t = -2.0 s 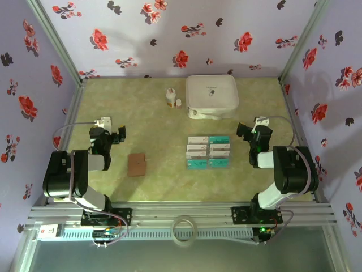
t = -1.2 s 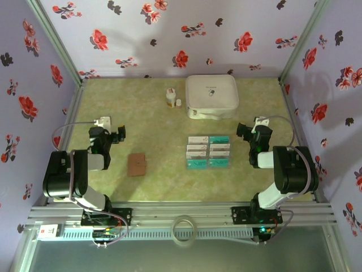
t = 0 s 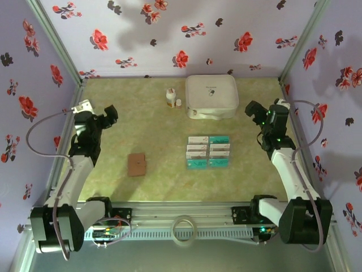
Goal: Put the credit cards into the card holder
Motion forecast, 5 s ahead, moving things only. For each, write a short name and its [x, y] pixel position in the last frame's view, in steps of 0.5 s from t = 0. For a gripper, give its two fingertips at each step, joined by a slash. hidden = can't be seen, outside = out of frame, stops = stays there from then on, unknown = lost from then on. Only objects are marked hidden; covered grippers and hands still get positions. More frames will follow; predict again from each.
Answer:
brown leather card holder: [136, 164] [136, 164] [136, 164] [139, 163] [143, 162] [144, 161] [143, 161] [142, 161] stops
robot's left gripper: [90, 115]/[110, 107] [114, 144]/[131, 135] [121, 164]/[137, 154] [129, 169]/[144, 159] [138, 164]/[153, 155] [125, 157]/[141, 147] [128, 157]/[144, 147] [129, 157]/[145, 147] [130, 158]/[146, 149] stops
robot's right gripper: [253, 105]/[269, 116] [204, 131]/[219, 133] [174, 158]/[188, 156] [172, 154]/[186, 153] [172, 154]/[184, 153] [161, 157]/[170, 156] [154, 161]/[161, 160] [149, 160]/[154, 160] [147, 160]/[150, 160] [148, 164]/[152, 164] [147, 163]/[147, 163]

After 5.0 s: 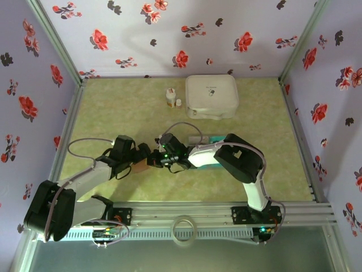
brown leather card holder: [139, 161] [147, 147] [143, 133] [139, 128] [140, 127] [139, 126] [140, 129] [140, 129] [140, 130] [140, 131] [143, 134]
robot's left gripper: [131, 159]/[147, 150] [125, 146]/[140, 135] [127, 137]/[137, 123] [134, 125]/[138, 113] [135, 121]/[136, 113] [135, 120]/[136, 116] [136, 121]/[136, 120] stops
robot's right gripper: [147, 163]/[147, 163] [153, 150]/[153, 150] [150, 136]/[150, 136] [147, 131]/[147, 131] [148, 130]/[148, 130] [149, 130]/[149, 130] [156, 128]/[165, 130] [144, 132]/[156, 129] [141, 131]/[153, 128] [157, 130]/[166, 128] [159, 126]/[169, 126]

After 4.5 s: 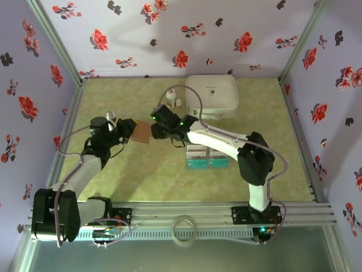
brown leather card holder: [140, 131] [143, 134] [145, 137] [147, 140] [146, 143] [145, 146] [145, 147] [145, 146] stops
robot's left gripper: [137, 123]/[137, 122] [137, 123]/[137, 122] [137, 123]/[137, 122] [137, 134]/[140, 128] [140, 143]/[145, 136] [138, 143]/[143, 135] [131, 149]/[140, 141] [131, 152]/[142, 146] stops
robot's right gripper: [156, 130]/[165, 128] [159, 126]/[169, 126] [151, 127]/[158, 127] [157, 129]/[157, 129] [149, 128]/[149, 128] [149, 130]/[149, 130] [154, 131]/[154, 131] [166, 133]/[166, 133] [165, 133]/[171, 134] [156, 131]/[159, 131] [154, 141]/[154, 141]

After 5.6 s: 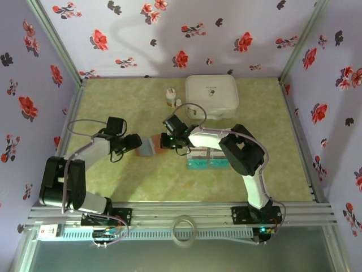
robot's left gripper: [127, 148]/[138, 143] [130, 146]/[136, 141] [133, 145]/[135, 143] [133, 145]/[135, 143] [133, 143]/[133, 142] [135, 139]/[135, 139] [140, 136]/[140, 136] [134, 139]/[134, 139] [131, 139]/[133, 137] [128, 134]/[133, 129] [141, 132]/[147, 127]
robot's right gripper: [163, 144]/[163, 144] [163, 145]/[163, 145] [164, 146]/[164, 146] [163, 145]/[163, 145] [163, 146]/[163, 146] [161, 146]/[161, 146] [158, 147]/[158, 147] [160, 142]/[160, 142] [153, 141]/[153, 141] [160, 147]/[161, 147] [160, 147]/[161, 147]

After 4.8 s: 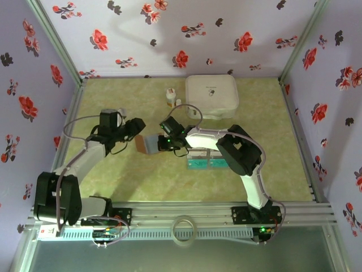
clear rack of teal and white cards: [208, 152] [208, 152] [208, 152] [208, 152] [208, 152] [209, 152] [209, 152] [209, 147] [210, 142] [210, 137] [213, 129]
robot's left gripper: [139, 130]/[145, 124] [138, 143]/[144, 137] [137, 146]/[143, 140] [136, 144]/[144, 138] [134, 144]/[146, 134] [134, 141]/[147, 131] stops
robot's right gripper: [160, 147]/[161, 147] [160, 147]/[160, 147] [160, 147]/[161, 147] [156, 140]/[161, 140] [168, 151]/[175, 149] [192, 177]/[200, 175] [193, 174]/[202, 172] [194, 168]/[202, 167] [195, 162]/[203, 162] [195, 157]/[202, 157] [198, 146]/[205, 146]

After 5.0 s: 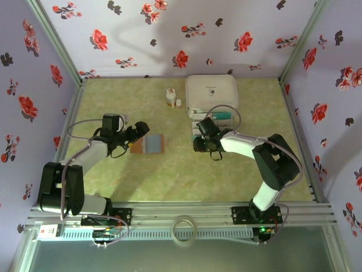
brown leather card holder: [147, 144] [147, 144] [147, 144] [148, 144] [158, 152] [166, 158] stops
robot's left gripper: [136, 139]/[148, 129] [136, 138]/[148, 128] [135, 139]/[148, 129] [135, 140]/[148, 130] [140, 143]/[153, 134] [147, 148]/[161, 140] [142, 152]/[160, 147] [142, 150]/[160, 146] [149, 151]/[165, 148] [148, 159]/[165, 157] [150, 158]/[166, 157]
robot's right gripper: [198, 146]/[205, 146] [191, 142]/[199, 141] [170, 137]/[179, 136] [169, 138]/[173, 138] [181, 147]/[181, 147] [189, 155]/[192, 154] [186, 150]/[189, 150] [177, 151]/[179, 151] [177, 153]/[178, 153] [176, 153]/[176, 153] [174, 153]/[174, 153]

